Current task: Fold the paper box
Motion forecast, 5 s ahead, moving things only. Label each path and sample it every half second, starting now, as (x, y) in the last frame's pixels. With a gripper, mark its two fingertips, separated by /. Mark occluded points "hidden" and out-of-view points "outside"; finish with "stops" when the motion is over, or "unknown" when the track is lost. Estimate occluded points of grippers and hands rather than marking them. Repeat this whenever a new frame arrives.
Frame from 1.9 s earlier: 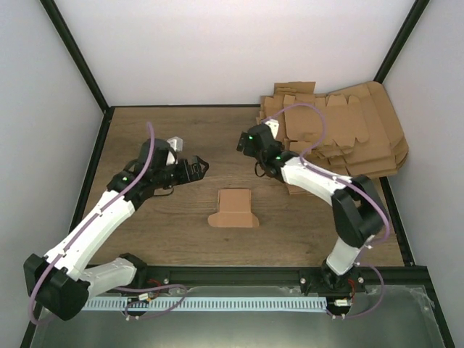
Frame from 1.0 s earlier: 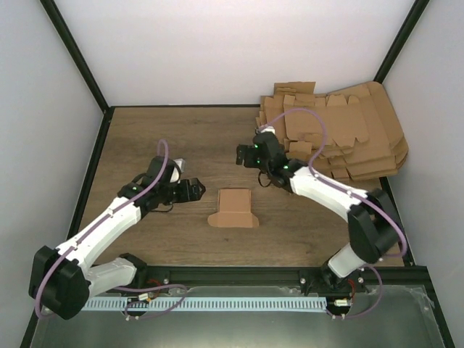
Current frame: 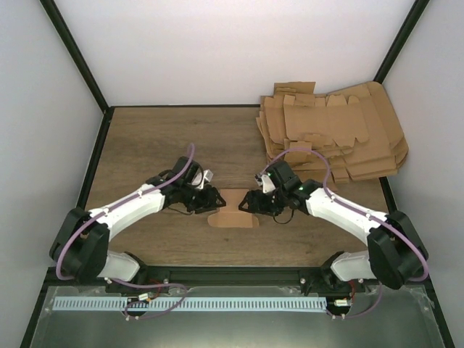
small brown cardboard box: (234, 208) (234, 208) (235, 209) (235, 211) (235, 212) (235, 211) (235, 212) (236, 211) (239, 199) (241, 190) (241, 186)
robot's left gripper: (217, 207)/(225, 204) (220, 208)/(227, 206) (222, 209)/(227, 207) (220, 207)/(226, 206) (216, 206)/(225, 205) (218, 208)/(224, 208) (208, 205)/(220, 206) (215, 210)/(229, 220) (222, 192)/(238, 207) (207, 165)/(224, 173) (213, 159)/(227, 167)
robot's right gripper: (239, 208)/(254, 210) (239, 208)/(250, 210) (240, 208)/(250, 211) (244, 206)/(254, 207) (249, 215)/(260, 216) (249, 216)/(259, 217) (242, 193)/(255, 190) (241, 193)/(251, 190) (243, 186)/(248, 186) (242, 182)/(248, 182) (257, 155)/(266, 154)

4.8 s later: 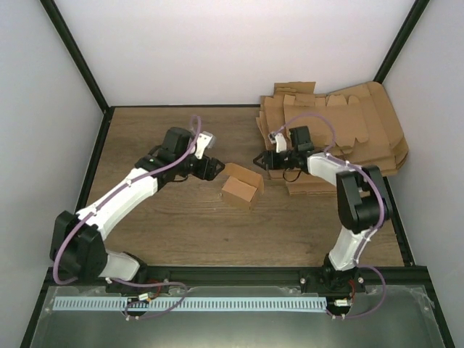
robot's left gripper: (210, 160)/(224, 167) (216, 158)/(228, 166) (223, 163)/(229, 166) (228, 170)/(230, 171) (226, 172)/(227, 172) (226, 173)/(226, 174) (222, 178)/(222, 178) (221, 175)/(230, 178) (221, 174)/(232, 177) stops
robot's right gripper: (253, 162)/(262, 161) (255, 171)/(270, 170) (247, 192)/(265, 193) (245, 191)/(260, 192) (246, 189)/(260, 191) (246, 189)/(260, 190) (248, 183)/(262, 184) (245, 186)/(260, 184) (251, 185)/(262, 183) (250, 182)/(255, 182) (250, 183)/(254, 184)

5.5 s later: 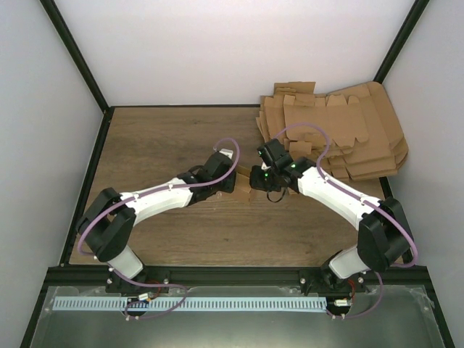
robot's left gripper: (224, 174)/(235, 177) (224, 174)/(235, 177) (225, 174)/(235, 177) (225, 174)/(235, 177) (224, 174)/(235, 176) (225, 173)/(240, 177) (218, 163)/(233, 166) (225, 155)/(232, 156) (228, 163)/(232, 164) (226, 171)/(229, 172) (226, 172)/(229, 173)
robot's right gripper: (250, 182)/(253, 183) (252, 185)/(253, 185) (252, 184)/(253, 184) (251, 186)/(251, 186) (247, 191)/(251, 192) (238, 196)/(253, 197) (249, 180)/(265, 181) (248, 173)/(260, 172) (246, 183)/(255, 180) (244, 191)/(254, 187) (240, 188)/(252, 183)

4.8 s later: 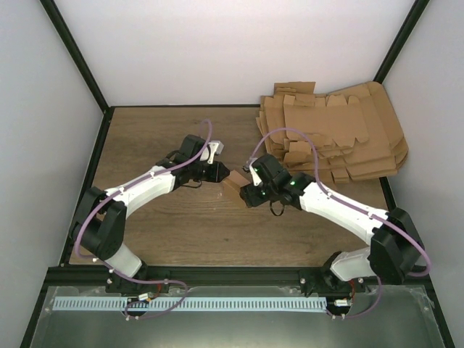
small brown cardboard box: (237, 189) (239, 188) (240, 188) (239, 188) (239, 188) (240, 188) (240, 189) (240, 189) (228, 183) (215, 177) (205, 173)
robot's left gripper: (226, 172)/(229, 173) (226, 172)/(229, 173) (226, 174)/(229, 174) (227, 174)/(229, 174) (227, 175)/(230, 175) (234, 157)/(235, 157) (237, 172)/(237, 172) (234, 175)/(234, 175) (218, 193)/(218, 193) (216, 204)/(216, 204) (194, 177)/(194, 177)
robot's right gripper: (240, 195)/(256, 188) (248, 179)/(248, 179) (252, 206)/(252, 206) (244, 177)/(244, 177) (246, 191)/(246, 191) (244, 182)/(244, 182) (245, 193)/(245, 193) (246, 193)/(246, 193) (245, 225)/(245, 225) (233, 188)/(233, 187) (215, 171)/(222, 170)

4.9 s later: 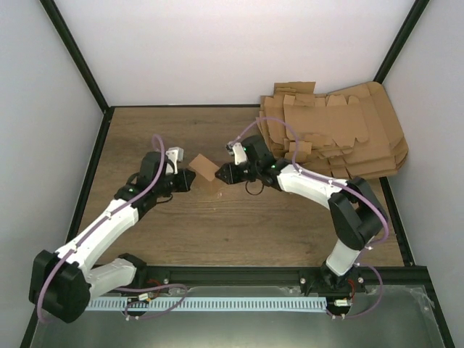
small brown cardboard box: (205, 173) (205, 174) (205, 175) (201, 175) (177, 179) hidden (152, 162) (142, 157) (135, 154) stops
robot's left gripper: (195, 175)/(195, 175) (180, 172)/(181, 172) (176, 171)/(176, 171) (171, 157)/(171, 157) (184, 173)/(185, 173) (177, 170)/(178, 170) (167, 175)/(168, 175) (138, 159)/(161, 149) (129, 167)/(156, 162) (128, 156)/(154, 153) (128, 159)/(153, 156)
robot's right gripper: (216, 174)/(221, 173) (194, 172)/(215, 161) (204, 182)/(219, 172) (196, 179)/(212, 182) (211, 181)/(229, 187) (218, 186)/(236, 186) (223, 183)/(240, 182) (269, 170)/(293, 171) (303, 168)/(330, 170) (301, 164)/(327, 163) (301, 160)/(327, 159)

